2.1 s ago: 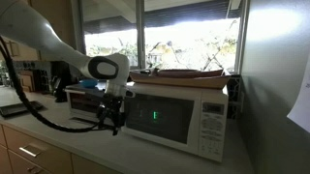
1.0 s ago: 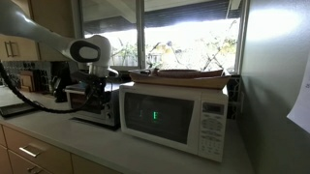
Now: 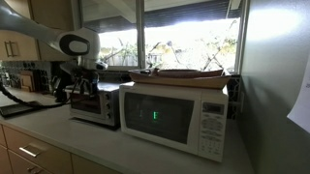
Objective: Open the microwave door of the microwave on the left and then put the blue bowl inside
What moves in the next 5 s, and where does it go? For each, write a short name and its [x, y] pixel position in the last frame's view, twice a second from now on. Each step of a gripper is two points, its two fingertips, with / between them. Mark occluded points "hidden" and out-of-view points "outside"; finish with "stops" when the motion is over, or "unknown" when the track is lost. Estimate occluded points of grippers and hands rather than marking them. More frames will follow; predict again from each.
toaster oven door: [85, 103] [85, 103] [85, 103] [85, 103] [85, 103] [85, 103] [85, 103] [85, 103] [85, 103] [83, 104] [79, 108]
gripper: [90, 100]/[82, 94] [86, 95]/[82, 87] [87, 98]/[85, 90] [87, 101]/[86, 92] [85, 102]/[84, 93] [82, 104]/[81, 96] [83, 103]/[82, 94] [86, 100]/[85, 91] [88, 103]/[88, 93] [83, 106]/[82, 96] [78, 113]/[76, 103]

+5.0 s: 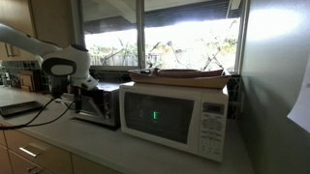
toaster oven door: [79, 108] [77, 112] [77, 113] [75, 116] [74, 118] [74, 118] [74, 121] stops
gripper: [78, 113]/[76, 103] [72, 124]/[72, 112] [73, 124]/[73, 112] [69, 132]/[70, 119] [67, 136]/[69, 124] [68, 137]/[70, 125] [69, 136]/[71, 125] [75, 105]/[76, 95] [82, 85]/[82, 77] [91, 86]/[91, 80] [94, 87]/[94, 84]

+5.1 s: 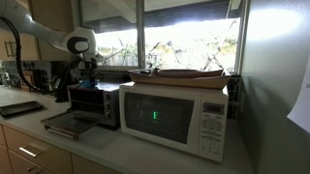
blue bowl: [89, 84] [88, 82] [77, 83] [70, 96] [80, 101] [87, 100] [89, 100] stops
gripper: [94, 87]/[94, 84] [91, 85]/[90, 85] [80, 85]/[79, 85] [73, 98]/[73, 98] [82, 105]/[82, 104] [88, 104]/[88, 103] [89, 103]/[89, 103] [87, 103]/[88, 103] [86, 104]/[87, 102] [83, 109]/[87, 102] [81, 110]/[86, 100]

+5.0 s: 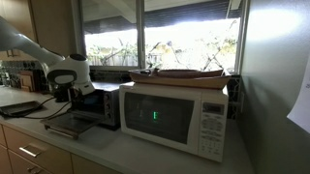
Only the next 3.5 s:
gripper: [81, 110]/[86, 100] [85, 108]/[87, 97] [86, 105]/[85, 95] [88, 104]/[82, 95] [80, 103]/[69, 97] [71, 90]/[56, 86] [64, 81]/[46, 77] [64, 81]/[46, 77]

